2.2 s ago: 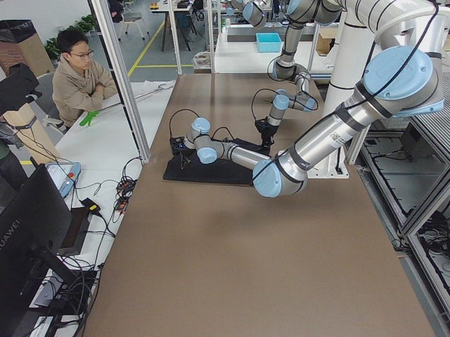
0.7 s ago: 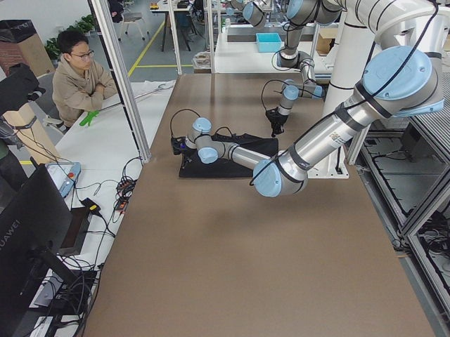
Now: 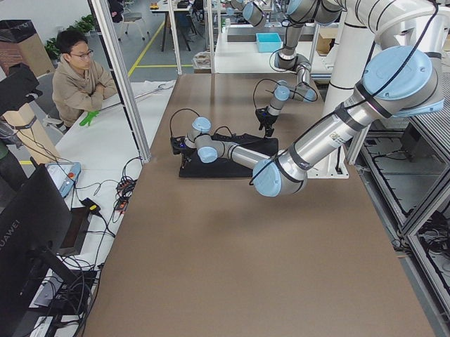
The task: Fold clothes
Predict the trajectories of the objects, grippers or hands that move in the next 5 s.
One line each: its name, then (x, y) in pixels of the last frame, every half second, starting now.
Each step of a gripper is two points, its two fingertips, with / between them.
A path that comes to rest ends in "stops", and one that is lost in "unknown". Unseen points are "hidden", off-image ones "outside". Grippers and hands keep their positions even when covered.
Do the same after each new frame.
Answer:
right gripper: (264, 138)/(268, 138) (259, 140)/(263, 140) (254, 140)/(258, 140) (249, 137)/(252, 137) (242, 138)/(245, 138) (234, 139)/(238, 139) (230, 139)/(234, 139) (229, 138)/(232, 138) (227, 137)/(231, 137) (240, 138)/(243, 139) (256, 140)/(259, 141)

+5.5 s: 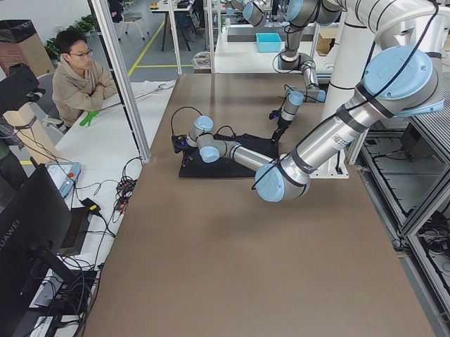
left gripper: (184, 166)/(191, 160) (185, 166)/(191, 160) (185, 166)/(191, 160) (185, 166)/(191, 160) (193, 168)/(199, 162) (205, 170)/(211, 165) (227, 174)/(232, 169) (261, 177)/(262, 172) (284, 180)/(283, 174) (286, 180)/(285, 175) (284, 174)/(283, 170)
right gripper: (272, 142)/(275, 143) (271, 142)/(274, 143) (270, 142)/(273, 143) (268, 141)/(271, 143) (269, 139)/(272, 141) (271, 136)/(274, 138) (273, 135)/(276, 136) stops

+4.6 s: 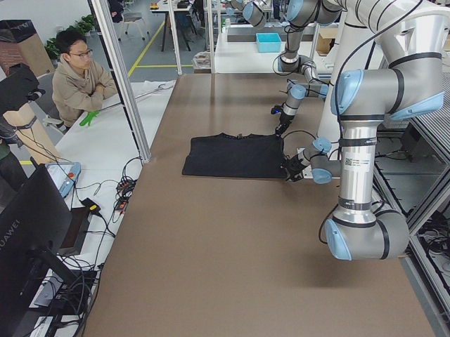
black shirt: (235, 157) (234, 156) (233, 156) (231, 155) (223, 154) (215, 154) (213, 154) (211, 155) stops
left gripper: (286, 180)/(285, 176) (284, 173)/(283, 169) (281, 165)/(281, 162) (276, 158)/(275, 156) (246, 154)/(246, 152) (216, 150)/(218, 148) (201, 158)/(204, 155) (186, 165)/(191, 162) (171, 174)/(177, 170) (135, 211)/(139, 209) (134, 260)/(139, 259)
right gripper: (275, 135)/(278, 136) (273, 132)/(276, 133) (272, 129)/(274, 130) (268, 127)/(270, 127) (244, 122)/(246, 123) (220, 117)/(223, 118) (209, 118)/(212, 119) (199, 119)/(202, 119) (189, 119)/(192, 120) (191, 106)/(194, 105) (199, 92)/(202, 91)

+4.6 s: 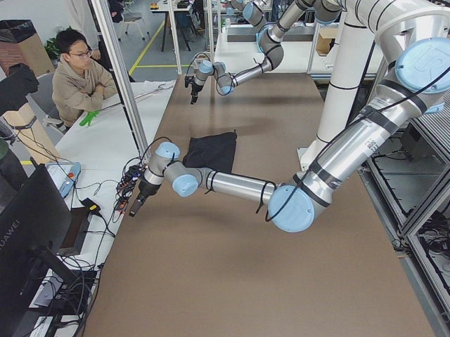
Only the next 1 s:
left gripper: (130, 216)/(134, 214) (134, 267)/(139, 265) (139, 317)/(145, 316)
right gripper: (191, 104)/(194, 103) (200, 90)/(203, 89) (209, 76)/(213, 75)

